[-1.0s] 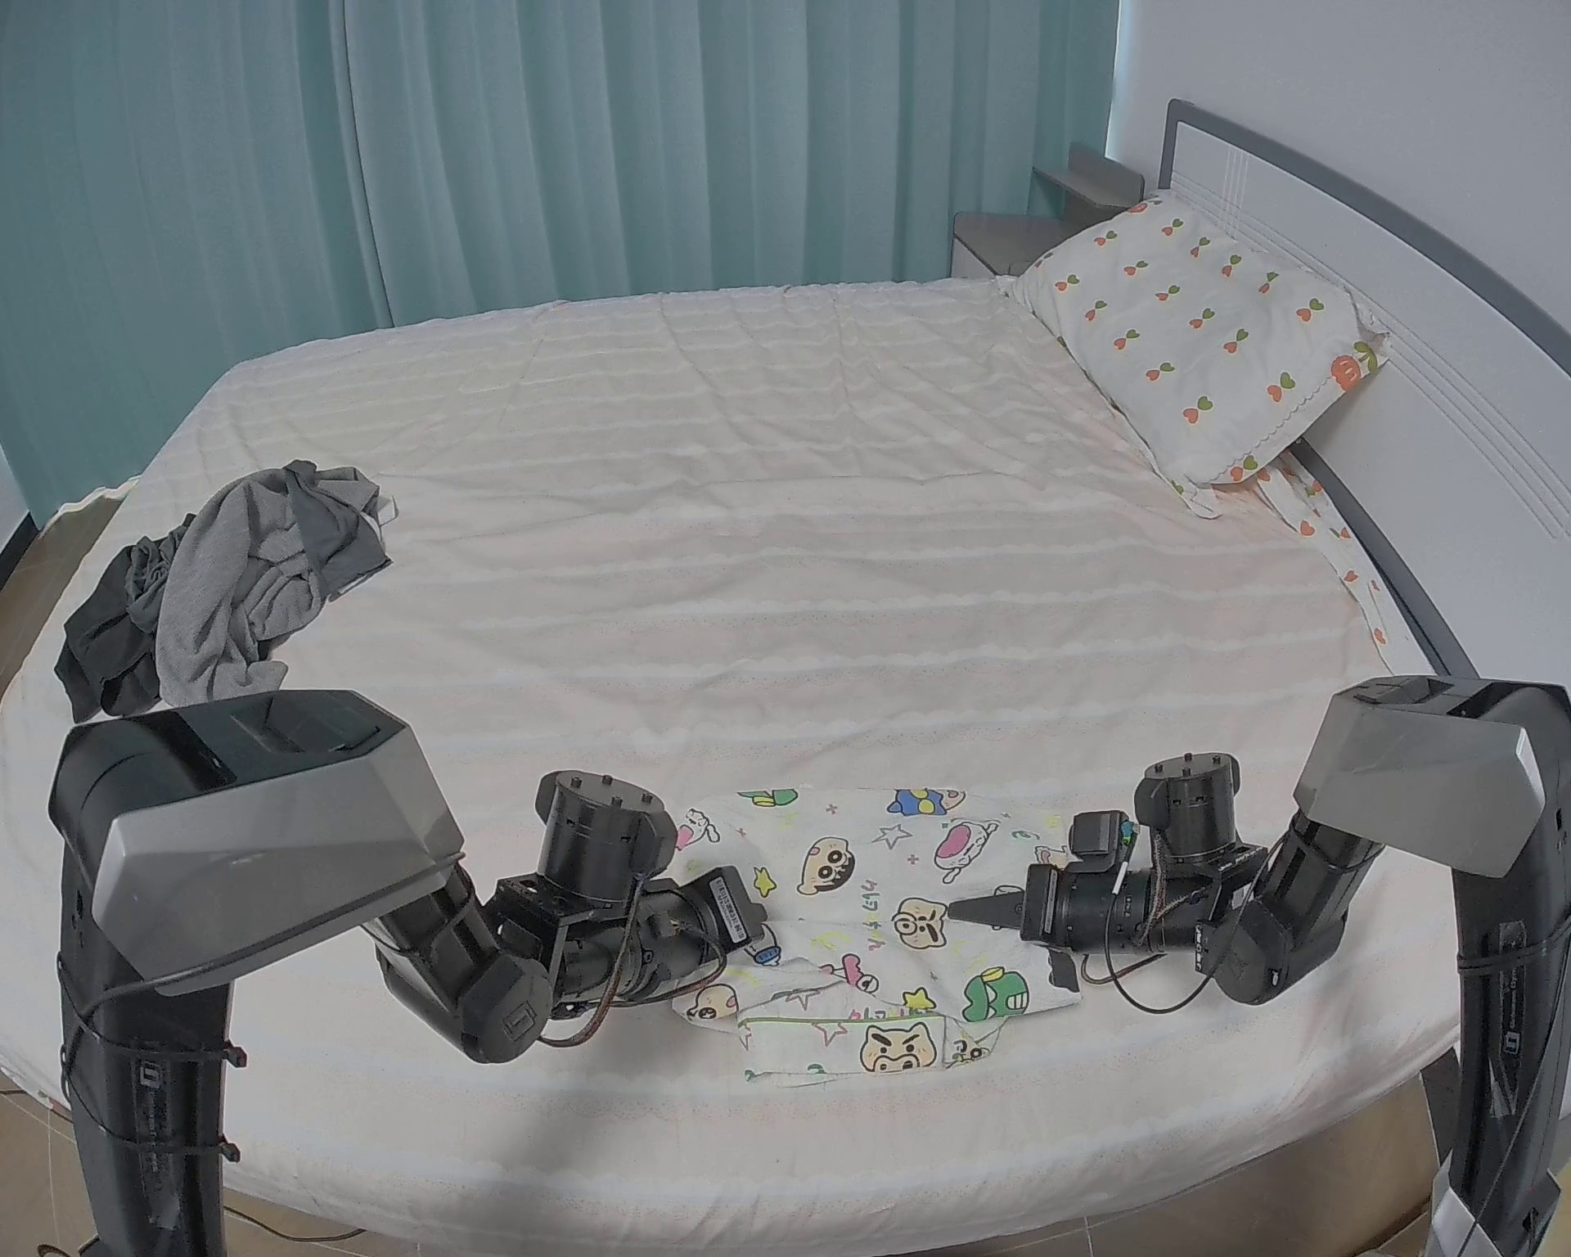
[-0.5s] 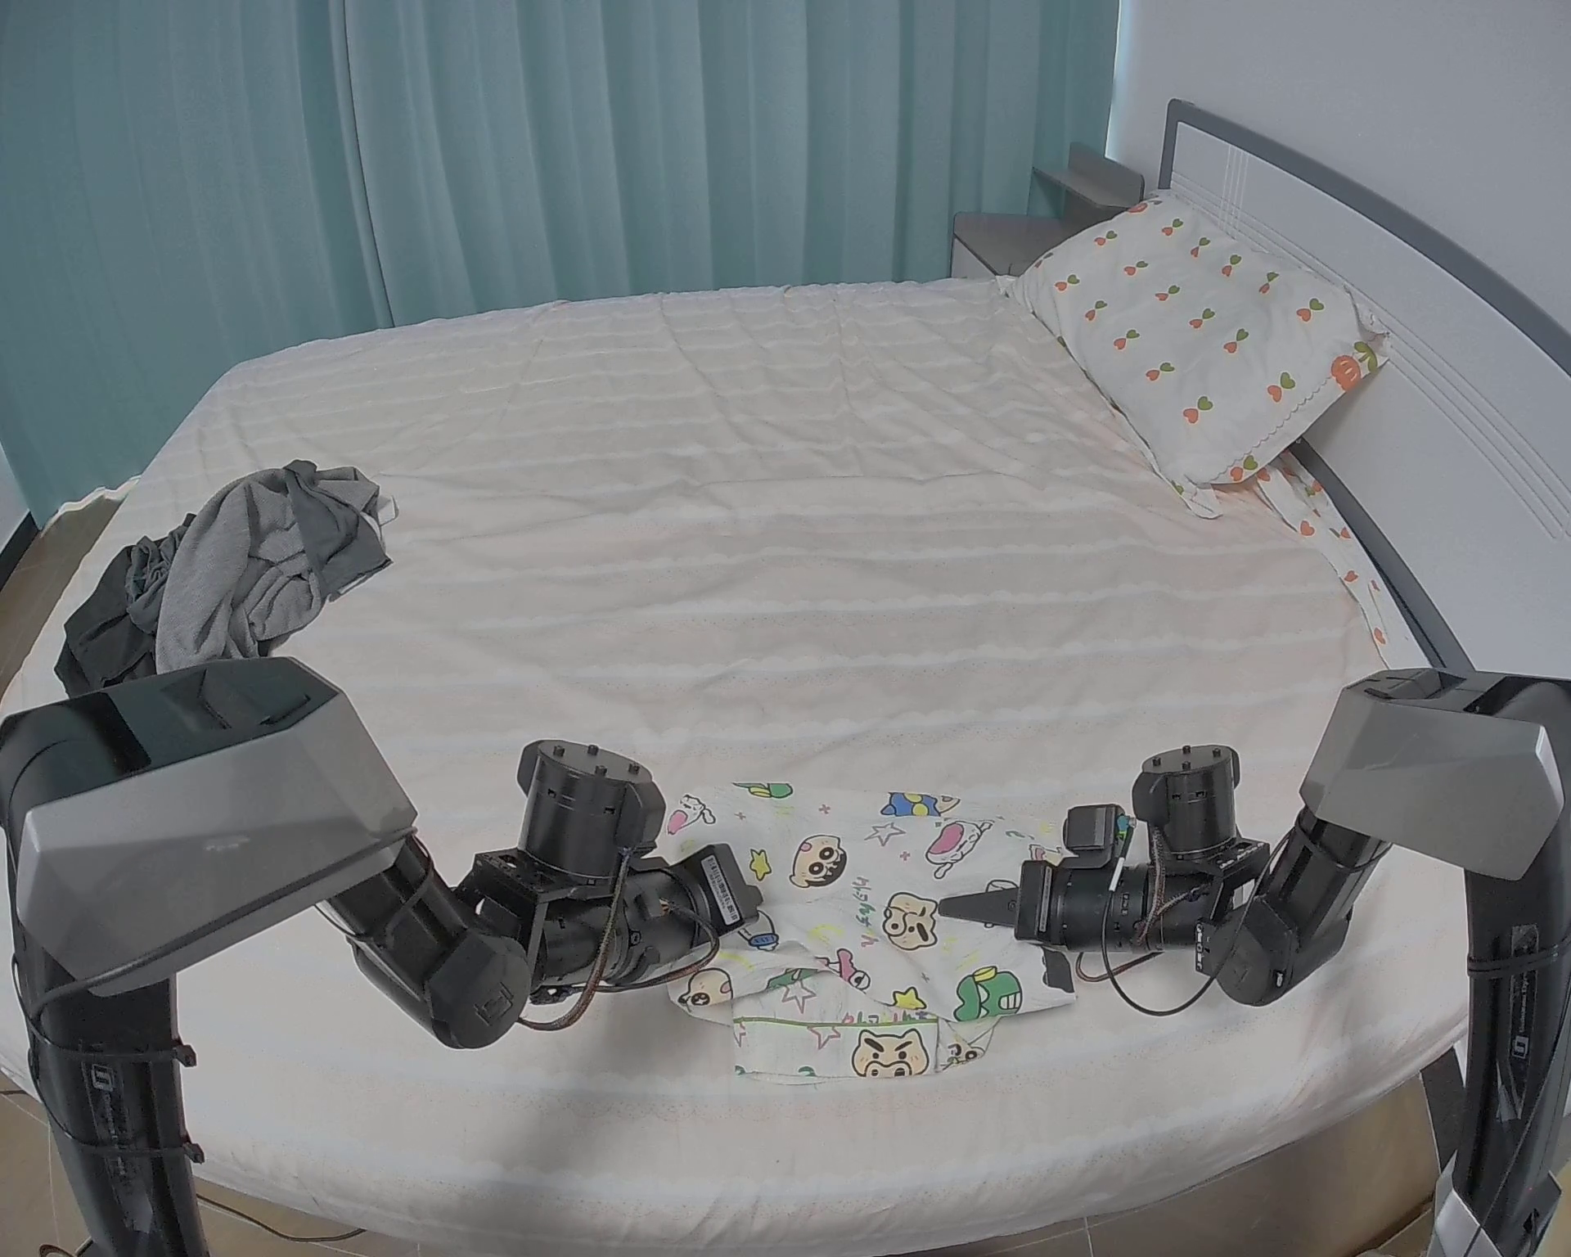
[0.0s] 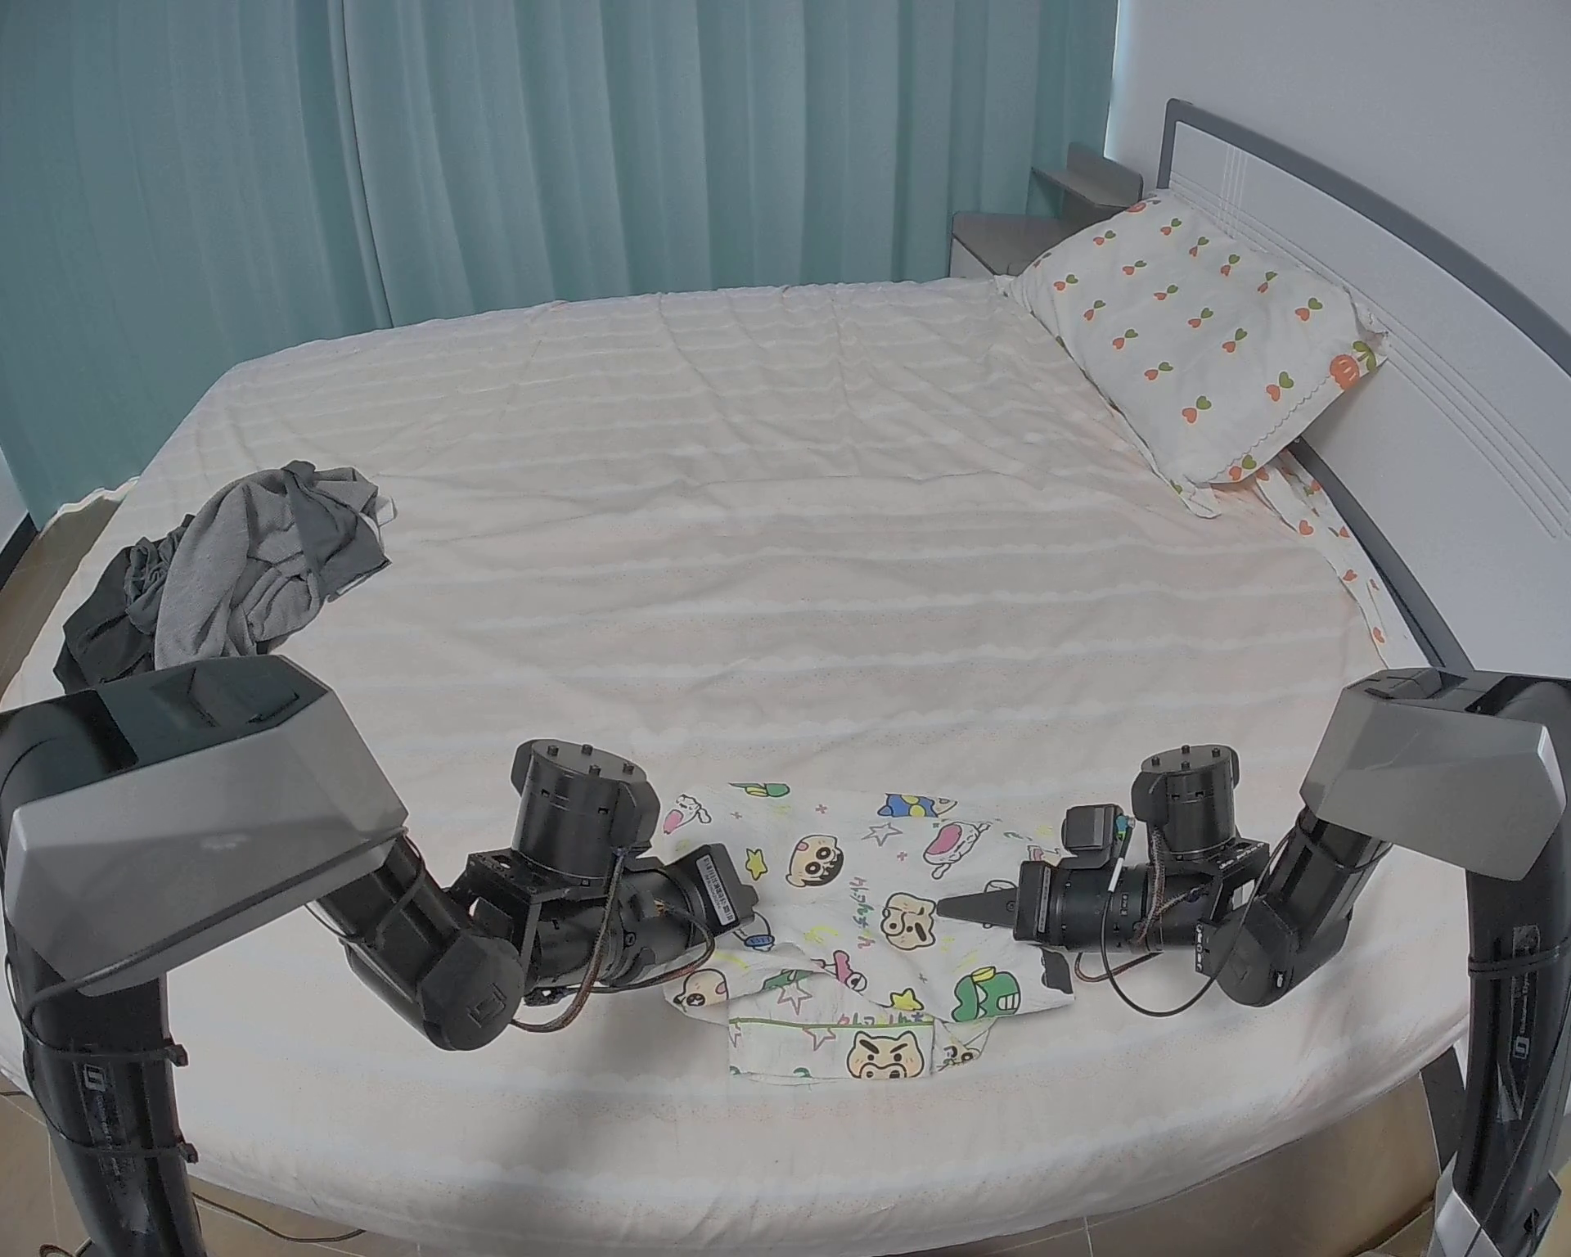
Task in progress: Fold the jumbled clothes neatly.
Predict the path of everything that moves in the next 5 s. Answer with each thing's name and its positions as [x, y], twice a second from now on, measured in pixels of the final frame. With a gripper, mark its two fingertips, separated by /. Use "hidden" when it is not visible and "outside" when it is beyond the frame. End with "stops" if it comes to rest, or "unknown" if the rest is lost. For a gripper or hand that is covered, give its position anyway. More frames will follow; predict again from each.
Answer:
white cartoon-print garment: [857, 923] [852, 926] [846, 930] [844, 937] [844, 946] [844, 955] stops
robot's left gripper: [743, 897]/[749, 894] [733, 895]/[740, 892] [729, 899]/[735, 896] [723, 902]/[729, 899] [722, 923]/[728, 920] [672, 967]/[762, 928] [611, 1052]/[721, 1034] [591, 1050]/[704, 1031] [467, 874]/[588, 845] [128, 756]/[220, 724] outside
robot's right gripper: [942, 907]/[946, 908] [939, 906]/[944, 907] [922, 911]/[926, 912] [920, 909]/[925, 910] [921, 916]/[926, 917] [907, 928]/[957, 939] [927, 971]/[998, 986] [981, 938]/[1052, 958] [1109, 774]/[1179, 801] [1373, 749]/[1419, 759] [1526, 960]/outside

